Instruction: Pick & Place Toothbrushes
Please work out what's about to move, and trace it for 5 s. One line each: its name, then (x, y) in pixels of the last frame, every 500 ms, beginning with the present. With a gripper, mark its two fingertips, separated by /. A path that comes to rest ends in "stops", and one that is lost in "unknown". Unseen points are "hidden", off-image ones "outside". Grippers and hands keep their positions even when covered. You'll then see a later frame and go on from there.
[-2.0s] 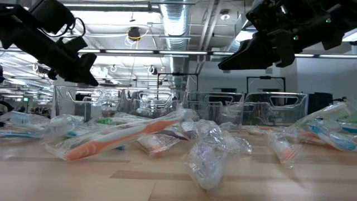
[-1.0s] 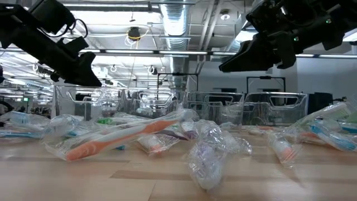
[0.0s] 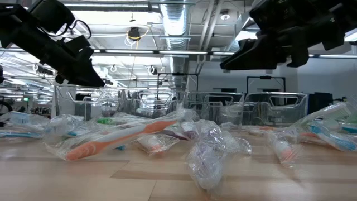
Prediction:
robot's left gripper: (99, 87)/(104, 85) (100, 85)/(104, 84) (104, 80)/(107, 79) (105, 80)/(107, 79) (112, 68)/(113, 66) (110, 44)/(106, 40) (108, 41)/(103, 37) stops
robot's right gripper: (225, 67)/(220, 66) (225, 63)/(218, 65) (227, 66)/(218, 68) (226, 67)/(218, 69) (233, 81)/(223, 75) (259, 71)/(241, 69) (261, 97)/(264, 101) (265, 128)/(270, 128) (260, 129)/(270, 129) (258, 129)/(272, 129) (256, 128)/(274, 129)

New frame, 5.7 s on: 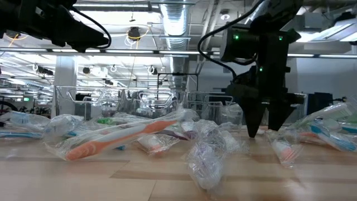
wrapped dark purple toothbrush: (261, 131) (257, 130) (253, 130) (250, 126) (239, 98) (208, 50) (180, 17) (172, 14) (164, 12) stops
wrapped green toothbrush: (316, 117) (316, 118) (317, 119) (315, 120) (310, 121) stops
robot's left gripper: (108, 41)/(103, 37) (108, 42)/(103, 37) (108, 41)/(104, 35) (110, 30)/(106, 24) (109, 27)/(104, 21) (115, 28)/(109, 19) (129, 13)/outside outside outside outside outside
robot's right gripper: (252, 140)/(271, 140) (254, 141)/(272, 141) (260, 141)/(265, 141) (256, 138)/(257, 138) (245, 105)/(245, 105) (205, 49)/(205, 49) (164, 0)/(164, 0) outside outside outside (152, 1)/(153, 1)

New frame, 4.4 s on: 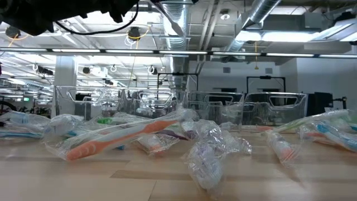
wrapped dark purple toothbrush: (163, 11) (163, 13) (165, 17) (146, 20) (128, 24) (116, 47) (111, 68) hidden hidden hidden hidden
robot's left gripper: outside outside outside outside (135, 5)/(135, 5) (119, 34)/(120, 34) (114, 74)/(115, 74) (111, 86)/(114, 84) (110, 75)/(113, 73) (109, 44)/(109, 40) (120, 30)/(117, 25)
robot's right gripper: outside (152, 0)/(152, 0) (159, 5)/(164, 10) outside/(226, 10) outside/(276, 10) (303, 16)/(289, 25) (296, 17)/(284, 26) (293, 15)/(282, 25) (283, 7)/(274, 20) (273, 31)/(259, 35) (271, 57)/(252, 56)

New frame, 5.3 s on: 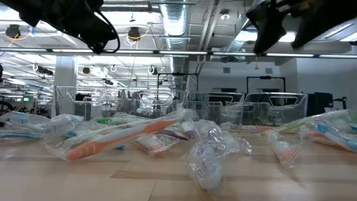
wrapped orange toothbrush: (281, 146) (281, 146) (281, 146) (281, 146) (282, 146) (262, 141) (251, 85) (251, 38) (258, 34) (259, 60) (259, 86)
wrapped lavender toothbrush: (206, 156) (206, 156) (206, 156) (206, 156) (206, 156) (185, 152) (200, 149) (213, 147) stops
robot's left gripper: (115, 37)/(111, 32) (114, 38)/(110, 32) (114, 37)/(110, 32) (115, 36)/(111, 30) (115, 35)/(111, 30) (121, 33)/(117, 28) (121, 32)/(118, 27) (119, 43)/(115, 38) (119, 40)/(115, 35) stops
robot's right gripper: (293, 51)/(257, 57) (289, 117)/(250, 109) (303, 155)/(263, 148) (302, 154)/(259, 147) (290, 160)/(263, 155) (267, 149)/(266, 148) (259, 88)/(259, 88) (249, 34)/(249, 34) (269, 46)/(269, 46) (259, 82)/(260, 82) (259, 107)/(264, 105)

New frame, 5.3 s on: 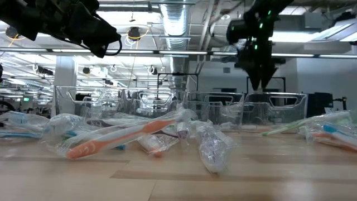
wrapped orange toothbrush: (259, 102) (259, 109) (258, 117) (258, 120) stops
wrapped green toothbrush: (307, 122) (307, 122) (307, 122) (307, 122) (307, 122) (307, 122) (307, 122) (307, 122) (307, 122) (303, 124) (296, 126)
robot's right gripper: (254, 91)/(262, 89) (256, 48)/(261, 54) (277, 73)/(278, 76) (289, 100)/(290, 99) (298, 109)/(298, 108) (295, 109)/(295, 109) (295, 109)/(294, 109) (298, 109)/(297, 108) (295, 110)/(295, 109) (297, 128)/(298, 126) (286, 129)/(289, 127)

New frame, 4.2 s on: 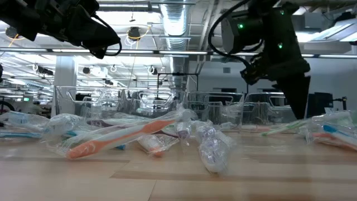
wrapped green toothbrush: (307, 122) (301, 125) (293, 126) (283, 127) (283, 126) (282, 125) (272, 104) (230, 49) (202, 35) (179, 24) (175, 26)
robot's left gripper: (119, 40)/(115, 36) (119, 40)/(115, 35) (119, 40)/(115, 36) (119, 40)/(115, 36) (119, 40)/(115, 36) (119, 40)/(115, 36) (119, 40)/(115, 36) (121, 25)/(115, 19) (147, 20)/(138, 7) (152, 12)/outside (152, 9)/outside
robot's right gripper: (301, 120)/(301, 117) (292, 129)/(294, 127) (286, 129)/(288, 128) (274, 129)/(278, 128) (286, 149)/(288, 145) (282, 141)/(283, 141) (276, 125)/(276, 125) (224, 64)/(224, 64) (173, 24)/(173, 24) (167, 32)/(167, 32) (165, 38)/(165, 38)

